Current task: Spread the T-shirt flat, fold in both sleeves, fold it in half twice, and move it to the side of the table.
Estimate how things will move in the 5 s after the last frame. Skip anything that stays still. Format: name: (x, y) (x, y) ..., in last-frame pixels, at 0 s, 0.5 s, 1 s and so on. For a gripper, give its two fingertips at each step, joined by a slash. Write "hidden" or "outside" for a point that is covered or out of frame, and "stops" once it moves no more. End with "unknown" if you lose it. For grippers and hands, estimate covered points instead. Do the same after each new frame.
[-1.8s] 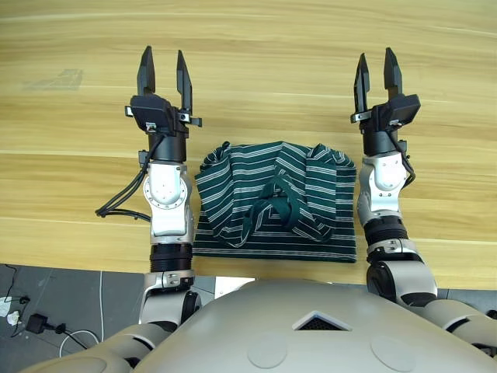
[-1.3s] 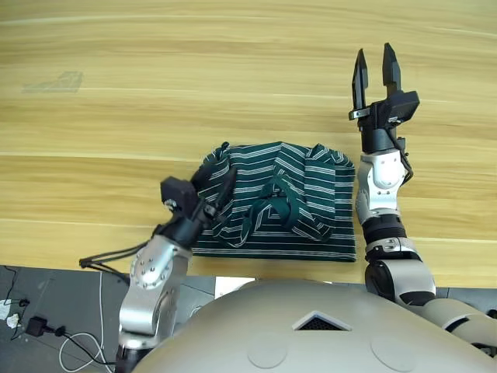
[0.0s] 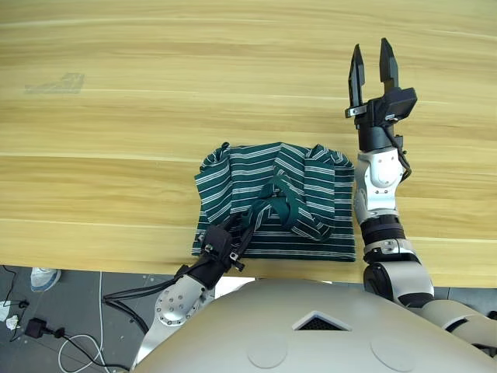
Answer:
left gripper: (239, 214)/(254, 225) (248, 217)/(254, 221) (254, 212)/(259, 215) (259, 207)/(264, 211) (260, 206)/(264, 210) (260, 205)/(265, 208) (259, 204)/(264, 207) (259, 203)/(264, 205) (258, 202)/(262, 204) (256, 201)/(260, 203) (254, 200)/(258, 203)
right gripper: (357, 44)/(384, 37) (356, 44)/(383, 38) (335, 109)/(356, 93) (312, 183)/(329, 162) (299, 233)/(313, 215) (296, 241)/(303, 220) (296, 235)/(302, 218) (296, 229)/(301, 216) (297, 224)/(301, 214) (299, 218)/(303, 210) (301, 212)/(305, 206)

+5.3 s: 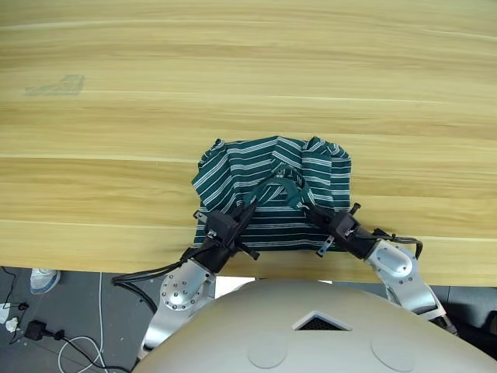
green striped T-shirt: (273, 194) (273, 109) (273, 23) (282, 67) (285, 97) (287, 124) (287, 140) (287, 140) (281, 146) stops
left gripper: (252, 200)/(257, 202) outside outside (231, 116)/(235, 120) (217, 113)/(228, 131) (199, 111)/(220, 143) (192, 117)/(214, 155) (202, 139)/(210, 164) (206, 168)/(210, 192) (165, 151)/(176, 175) (148, 175)/(172, 173)
right gripper: (303, 208)/(306, 204) outside outside (312, 110)/(317, 103) (315, 125)/(321, 109) (318, 143)/(326, 118) (320, 156)/(329, 127) (319, 162)/(327, 136) (324, 165)/(331, 139) (319, 164)/(327, 138) (348, 110)/(371, 76)

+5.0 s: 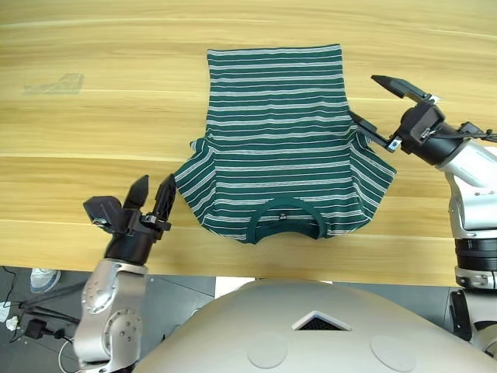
left gripper: (148, 175)/(172, 173) (174, 189)/(186, 180) (172, 186)/(186, 177) (176, 177)/(184, 169) (176, 178)/(181, 174) (199, 179)/(203, 177) (228, 179)/(233, 180) (254, 182)/(263, 191) (207, 162)/(225, 173) (119, 125)/(142, 126) (126, 128)/(148, 130)
right gripper: (348, 110)/(371, 76) (349, 109)/(374, 76) (349, 113)/(373, 80) (349, 111)/(373, 79) (348, 116)/(372, 85) (346, 121)/(369, 91) (343, 126)/(364, 97) (351, 134)/(372, 108) (382, 150)/(401, 138) (399, 165)/(415, 165) (390, 170)/(401, 168)

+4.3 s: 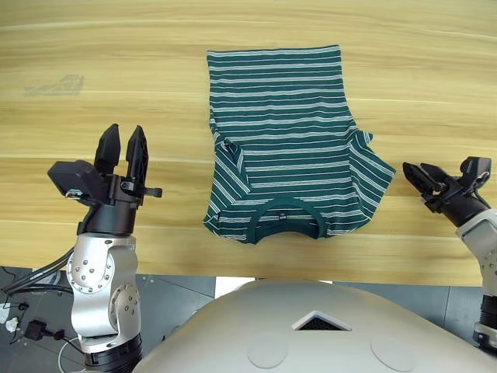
left gripper: (116, 124)/(140, 125) (123, 127)/(146, 128) (129, 130)/(151, 132) (134, 132)/(155, 133) (137, 132)/(158, 134) (139, 133)/(160, 135) (139, 135)/(161, 137) (142, 136)/(163, 138) (148, 136)/(169, 138) (160, 141)/(180, 143) (167, 150)/(181, 158)
right gripper: (403, 163)/(421, 163) (394, 168)/(407, 167) (384, 172)/(393, 170) (381, 173)/(390, 170) (383, 170)/(395, 167) (384, 168)/(398, 165) (387, 171)/(392, 169) (384, 169)/(389, 166) (361, 161)/(364, 159) (327, 174)/(331, 171) (346, 166)/(354, 151)

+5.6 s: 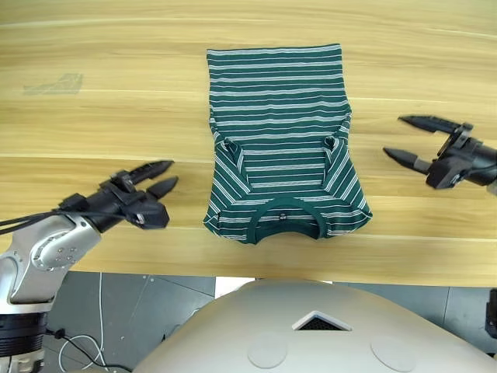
green striped T-shirt: (282, 145) (282, 145) (282, 145) (281, 144) (266, 141) (257, 168) (252, 155) (251, 139) stops
left gripper: (174, 161)/(179, 177) (208, 207)/(204, 218) (217, 202)/(211, 216) (216, 207)/(213, 215) (179, 194)/(179, 199) (170, 213)/(170, 219) (165, 154)/(164, 160) (156, 98)/(164, 103) (96, 44)/(137, 48) (90, 22)/(151, 24) (84, 0)/(165, 0)
right gripper: (383, 149)/(398, 117) (375, 209)/(372, 190) (362, 215)/(358, 196) (355, 207)/(352, 197) (349, 205)/(349, 199) (354, 201)/(356, 193) (340, 145)/(343, 136) (324, 85)/(332, 77) (339, 36)/(364, 20) (320, 67)/(335, 38) (301, 97)/(305, 56)

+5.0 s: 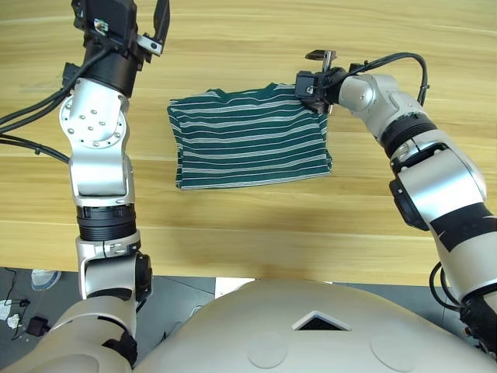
green striped T-shirt: (251, 138) (335, 117) (276, 166) (276, 167) (276, 167) (276, 167) (276, 167) (276, 167) (274, 166) (271, 186) (271, 178)
left gripper: (84, 0)/(165, 0) (84, 0)/(153, 4) (105, 0)/(167, 9) (134, 2)/(186, 33) (215, 183)/(209, 204) (237, 214)/(231, 227) (244, 211)/(237, 225) (241, 221)/(238, 227) (239, 221)/(237, 226) (218, 241)/(217, 249) (207, 191)/(207, 199)
right gripper: (301, 97)/(305, 56) (397, 111)/(412, 71) (292, 212)/(290, 176) (287, 198)/(295, 148) (360, 210)/(357, 184) (341, 215)/(331, 193) (331, 222)/(325, 197) (321, 221)/(317, 209) (322, 214)/(319, 209) (336, 222)/(336, 216) (331, 169)/(331, 161)

